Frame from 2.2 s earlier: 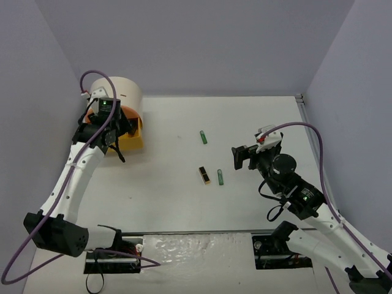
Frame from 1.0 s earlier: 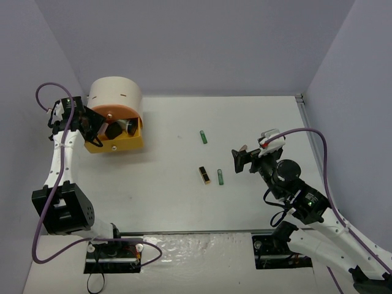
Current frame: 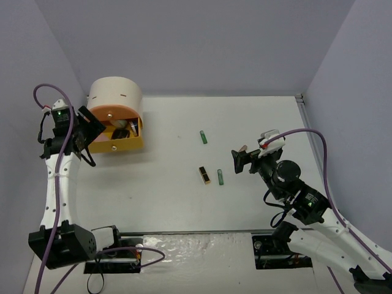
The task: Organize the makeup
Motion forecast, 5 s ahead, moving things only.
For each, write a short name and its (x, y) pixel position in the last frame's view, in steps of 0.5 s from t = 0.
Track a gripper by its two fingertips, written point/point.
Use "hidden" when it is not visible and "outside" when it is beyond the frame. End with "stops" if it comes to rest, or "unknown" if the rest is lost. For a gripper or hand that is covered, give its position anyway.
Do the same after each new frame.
yellow drawer: (115, 135) (115, 135) (115, 135) (115, 135) (116, 133) (116, 130) (116, 127) (116, 125) (116, 123) stops
black compact: (120, 134) (120, 134) (120, 134) (120, 133) (121, 131) (122, 127) (123, 124) hidden hidden hidden hidden
robot's left gripper: (91, 138)/(104, 126) (108, 159)/(118, 155) (110, 148)/(117, 145) (113, 147)/(117, 145) (114, 145)/(119, 144) (114, 141)/(118, 139) (115, 137)/(119, 135) (115, 132)/(119, 130) (115, 128)/(119, 127) (116, 127)/(120, 125) (114, 126)/(120, 123)

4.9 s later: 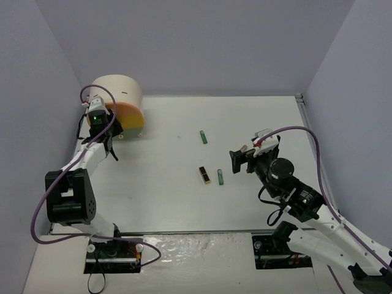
gray-green drawer: (120, 133) (120, 133) (120, 133) (120, 133) (120, 133) (120, 133) (120, 133) (120, 133) (120, 135) (121, 139) (121, 143)
robot's left gripper: (115, 126)/(120, 124) (108, 122)/(119, 118) (109, 148)/(118, 140) (115, 153)/(121, 144) (117, 145)/(122, 136) (117, 140)/(121, 132) (119, 137)/(122, 132) (121, 136)/(123, 132) (122, 138)/(123, 135) (121, 151)/(123, 148) (121, 158)/(123, 155)

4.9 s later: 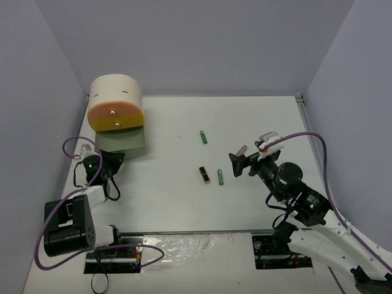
black and gold lipstick: (205, 175) (205, 175) (205, 175) (205, 175) (205, 175) (203, 175) (172, 166) (142, 158) (122, 152) (126, 149) hidden
robot's left gripper: (121, 157)/(123, 154) (121, 164)/(125, 156) (111, 163)/(121, 149) (148, 162)/(170, 157) (189, 171)/(211, 170) (197, 175)/(210, 174) (192, 175)/(197, 175) (134, 147)/(139, 144) (117, 148)/(121, 145) (116, 143)/(121, 139) (115, 141)/(125, 133)
robot's right gripper: (229, 153)/(254, 142) (228, 154)/(252, 142) (226, 155)/(250, 143) (228, 156)/(252, 147) (233, 157)/(258, 149) (235, 158)/(260, 150) stops

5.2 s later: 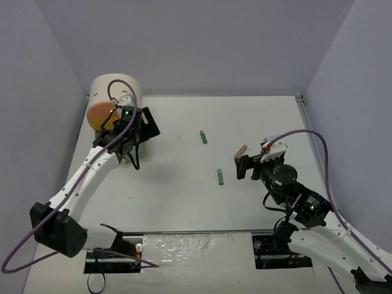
green lip balm tube: (221, 177) (221, 177) (221, 177) hidden hidden (130, 149) (125, 148) hidden hidden hidden hidden
robot's left gripper: (138, 136)/(156, 129) (196, 168)/(214, 170) (212, 174)/(224, 175) (214, 176)/(217, 176) (172, 152)/(177, 151) (119, 143)/(122, 140) (115, 143)/(122, 138) (100, 136)/(119, 123) (104, 161)/(127, 153) stops
robot's right gripper: (235, 158)/(260, 151) (237, 158)/(262, 151) (248, 158)/(273, 152) (248, 158)/(273, 153) (246, 158)/(271, 153) (244, 159)/(270, 153) (242, 159)/(268, 153) (217, 153)/(239, 145) (201, 146)/(217, 139) (199, 144)/(210, 140) (203, 140)/(206, 139)

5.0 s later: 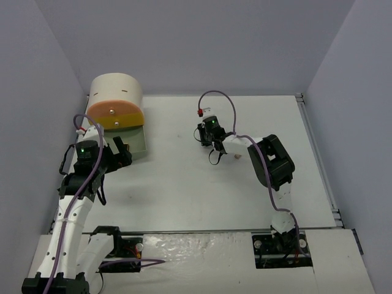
green lip balm tube: hidden (179, 160) hidden hidden hidden (144, 159) (119, 146) (122, 143) stops
robot's left gripper: (107, 162)/(130, 154) (133, 164)/(152, 157) (151, 164)/(169, 159) (161, 162)/(166, 160) (163, 161)/(167, 160) (127, 149)/(130, 146) (112, 139)/(114, 136) (113, 143)/(118, 131) (103, 142)/(121, 129) (113, 170)/(136, 166) (113, 170)/(136, 166)
robot's right gripper: (203, 140)/(206, 139) (183, 164)/(186, 162) (164, 167)/(167, 164) (163, 169)/(166, 167) (160, 172)/(172, 162) (182, 161)/(202, 151) (223, 150)/(248, 147) (230, 151)/(255, 150) (238, 147)/(260, 151) (234, 149)/(248, 153) (237, 151)/(241, 152)

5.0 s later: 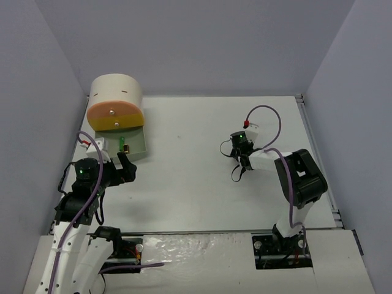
rose gold lipstick tube: hidden (202, 154) (174, 169) hidden hidden (147, 153) (116, 142) stops
robot's left gripper: (112, 170)/(135, 166) (134, 166)/(153, 160) (157, 165)/(173, 160) (169, 163)/(173, 161) (171, 162)/(175, 161) (132, 146)/(135, 143) (111, 140)/(115, 134) (102, 145)/(113, 129) (106, 161)/(127, 152) (113, 173)/(135, 167) (117, 172)/(137, 165)
robot's right gripper: (237, 151)/(241, 152) (199, 158)/(203, 157) (169, 168)/(172, 166) (167, 168)/(170, 165) (163, 172)/(178, 160) (200, 156)/(222, 149) (241, 149)/(267, 151) (258, 148)/(282, 154) (258, 156)/(278, 162) (258, 158)/(273, 163) (253, 158)/(257, 159)

